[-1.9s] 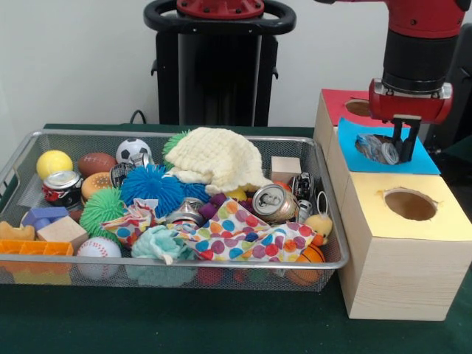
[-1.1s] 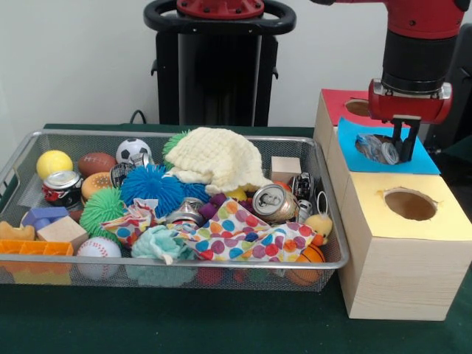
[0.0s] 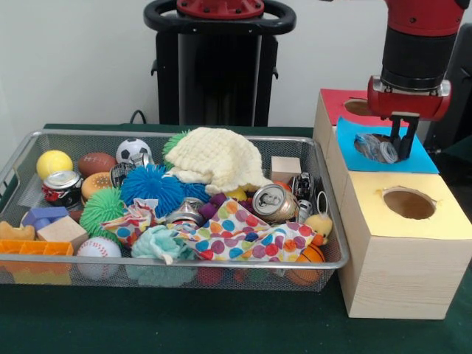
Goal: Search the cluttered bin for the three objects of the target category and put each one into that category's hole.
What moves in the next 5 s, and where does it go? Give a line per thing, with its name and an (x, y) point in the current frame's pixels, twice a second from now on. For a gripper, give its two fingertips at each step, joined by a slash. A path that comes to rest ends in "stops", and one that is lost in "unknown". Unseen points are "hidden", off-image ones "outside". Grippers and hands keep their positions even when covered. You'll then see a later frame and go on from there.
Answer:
gripper: (392, 157)/(392, 157) (390, 114)/(390, 114) (397, 92)/(397, 92) (381, 124)/(381, 124) (367, 138)/(367, 138) (365, 141)/(365, 141) (351, 169)/(351, 169) (339, 182)/(339, 182) (336, 177)/(336, 177) (333, 167)/(333, 167) (344, 161)/(344, 161)

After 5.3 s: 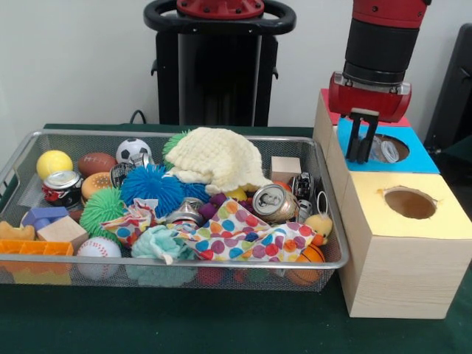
gripper: (351, 159)/(351, 159) (352, 159)/(352, 159) (353, 159)/(353, 159) (365, 155)/(365, 155) (371, 146)/(371, 146) (369, 139)/(369, 139) (379, 107)/(379, 107) (394, 96)/(394, 96) (359, 121)/(359, 121) (341, 145)/(341, 145) (339, 157)/(339, 157)

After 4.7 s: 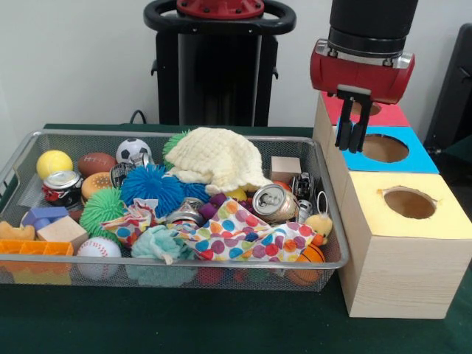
gripper: (341, 149)/(341, 149) (326, 168)/(326, 168) (279, 196)/(279, 196) (251, 226)/(251, 226) (252, 265)/(252, 265) (250, 271)/(250, 271) (259, 268)/(259, 268) (275, 254)/(275, 254) (271, 253)/(271, 253) (270, 265)/(270, 265) (270, 264)/(270, 264)

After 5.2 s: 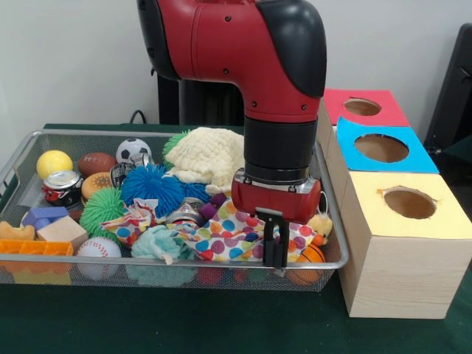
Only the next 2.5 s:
polka dot cloth: (246, 237) (245, 235) (244, 213) (250, 213) (251, 218) (234, 232)
crushed gold can: hidden (275, 204) (284, 199) hidden (289, 190) (288, 191)
yellow plush duck: (316, 228) (316, 228) (312, 226) (306, 228) (310, 229) (311, 231)
gripper: (270, 264)/(270, 264) (270, 240)/(270, 240) (272, 215)/(272, 215) (264, 231)/(264, 231) (249, 245)/(249, 245) (224, 266)/(224, 266)

